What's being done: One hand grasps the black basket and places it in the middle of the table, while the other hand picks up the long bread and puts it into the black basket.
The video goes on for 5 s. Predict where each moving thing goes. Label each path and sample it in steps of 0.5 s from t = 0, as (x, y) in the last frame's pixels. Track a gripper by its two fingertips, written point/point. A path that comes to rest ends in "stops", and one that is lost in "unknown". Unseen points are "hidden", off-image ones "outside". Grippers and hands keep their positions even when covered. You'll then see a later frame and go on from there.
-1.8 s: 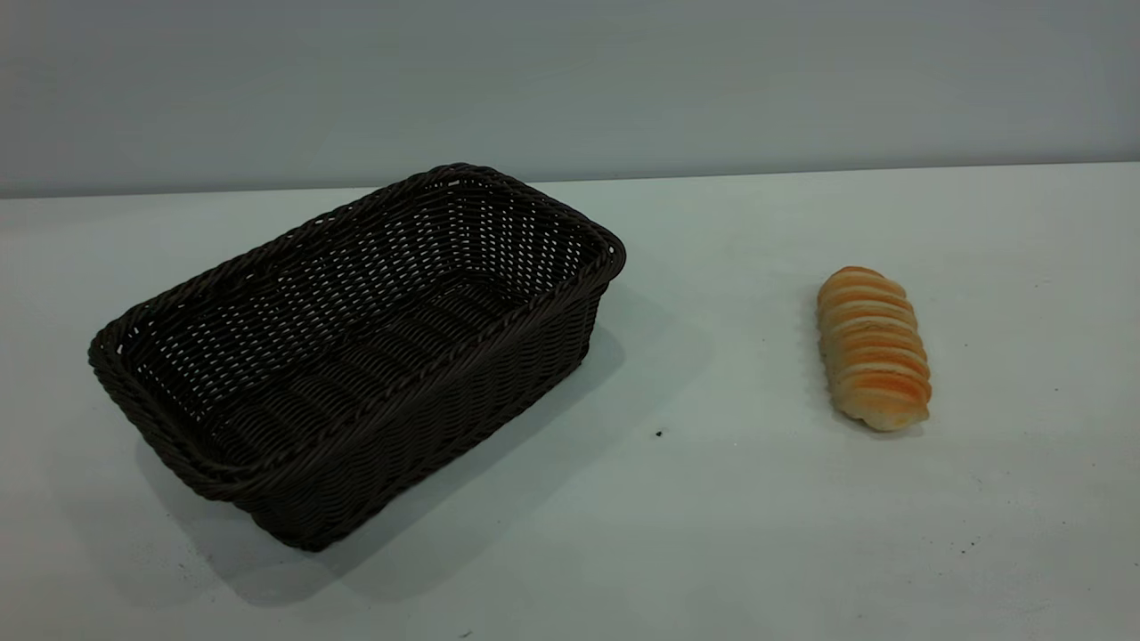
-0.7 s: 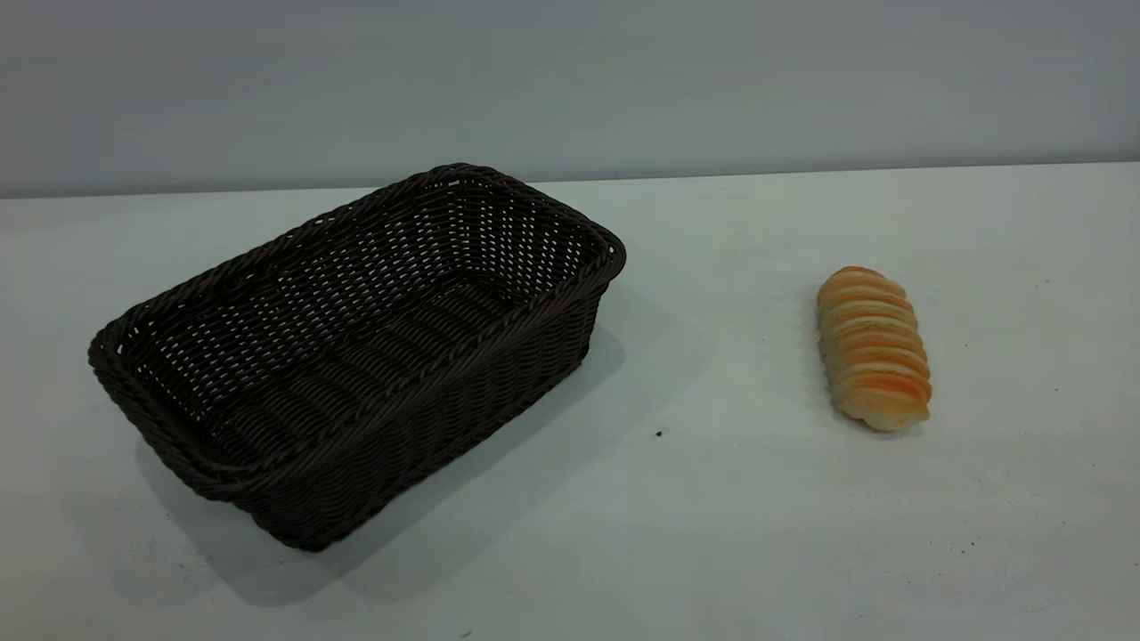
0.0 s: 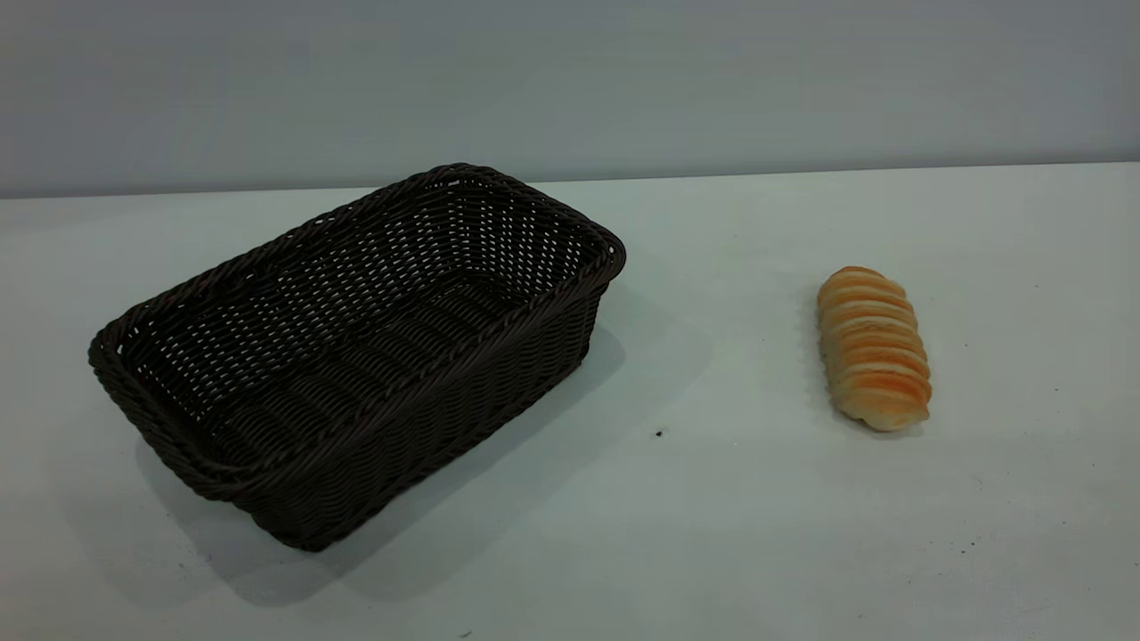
black wicker basket: (358, 353) (358, 353) (358, 353) (358, 353) (358, 353) (358, 353) (366, 349) (401, 334) (461, 308) (511, 292) (520, 317)
robot's left gripper: outside outside outside outside outside/(46, 298) (74, 413)/(162, 362) (120, 436)/(200, 388) (257, 460)/(273, 447) (311, 323)/(329, 314) (323, 300)/(340, 297) (343, 348)/(359, 344)

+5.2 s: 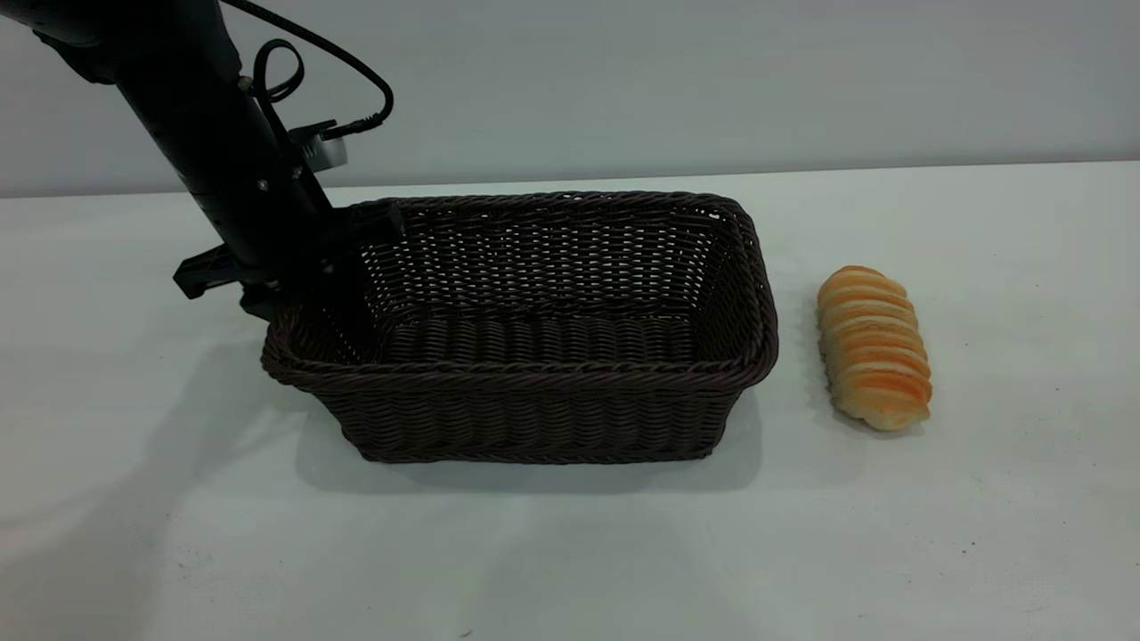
long ridged bread: (873, 347) (873, 347) (873, 347) (872, 346) (870, 344) (867, 330) (797, 75) (620, 340) stops
robot's left gripper: (336, 347)/(368, 339) (211, 173)/(295, 164) outside outside outside outside outside outside outside outside outside
robot's right gripper: outside outside outside (904, 298)/(973, 279) (875, 331)/(933, 317) (872, 335)/(883, 332) (759, 70)/(768, 68) (660, 160)/(709, 150) outside outside outside

